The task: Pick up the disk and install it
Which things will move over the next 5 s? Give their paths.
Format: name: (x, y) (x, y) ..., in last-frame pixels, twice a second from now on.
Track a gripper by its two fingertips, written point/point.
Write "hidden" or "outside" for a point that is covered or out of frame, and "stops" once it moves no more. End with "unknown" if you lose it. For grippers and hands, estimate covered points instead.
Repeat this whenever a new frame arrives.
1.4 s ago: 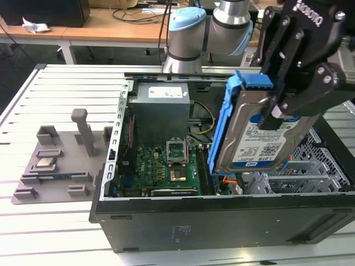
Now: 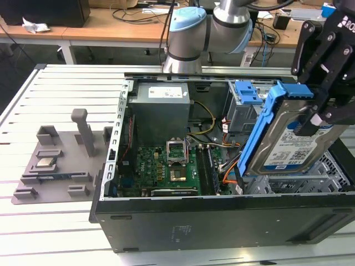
hard disk in blue caddy: (296, 131) (302, 132) (307, 132) (313, 133) (318, 133) (320, 134) (320, 135) (318, 136) (315, 138) (313, 142) (310, 145)
black Robotiq gripper: (302, 124)/(305, 135) (308, 124)/(311, 135) (314, 124)/(317, 135) (320, 124)/(324, 135) (326, 124)/(330, 135) (329, 124)/(333, 135) (328, 125)/(332, 136) (326, 126)/(330, 137) (323, 129)/(327, 140) (320, 133)/(323, 143) (316, 137)/(320, 147)

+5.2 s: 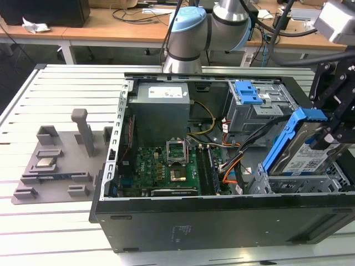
hard disk in blue caddy: (310, 147) (303, 157) (296, 167) (289, 177) (285, 183) stops
black Robotiq gripper: (315, 139)/(318, 149) (311, 141)/(316, 152) (306, 142)/(313, 154) (302, 144)/(310, 156) (300, 145)/(307, 156) (301, 147)/(305, 153) (302, 148)/(305, 151) (302, 148)/(305, 151) (304, 145)/(307, 148) (306, 140)/(310, 143) (305, 136)/(308, 139)

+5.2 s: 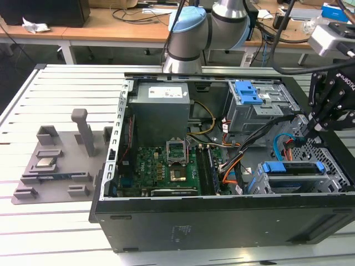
black power connector with red and orange wires: (292, 146) (292, 146) (292, 146) (292, 146) (292, 146) (293, 146) (298, 151) (301, 154) (301, 156) stops
black Robotiq gripper: (304, 135)/(307, 139) (299, 137)/(305, 142) (297, 138)/(305, 146) (296, 140)/(303, 147) (296, 142)/(302, 148) (296, 142)/(302, 149) (300, 152)/(307, 158) (302, 157)/(308, 162) (302, 159)/(308, 164) stops

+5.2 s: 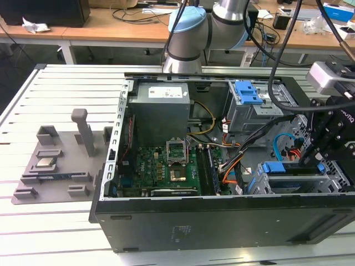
black Robotiq gripper: (301, 161)/(308, 166) (301, 162)/(308, 167) (302, 163)/(308, 168) (302, 164)/(309, 168) (308, 156)/(313, 160) (313, 147)/(318, 150) (315, 144)/(320, 147) (314, 140)/(322, 149) (308, 135)/(318, 149) (298, 136)/(307, 149) (294, 139)/(301, 150)

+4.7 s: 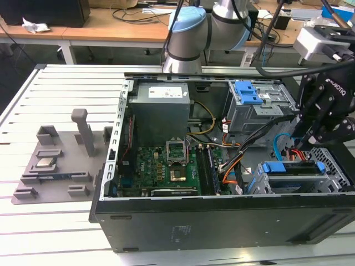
black Robotiq gripper: (294, 137)/(302, 150) (294, 141)/(300, 149) (295, 145)/(299, 151) (295, 149)/(299, 154) (295, 153)/(299, 158) (295, 157)/(300, 161) (295, 158)/(300, 163) (295, 159)/(300, 164) stops

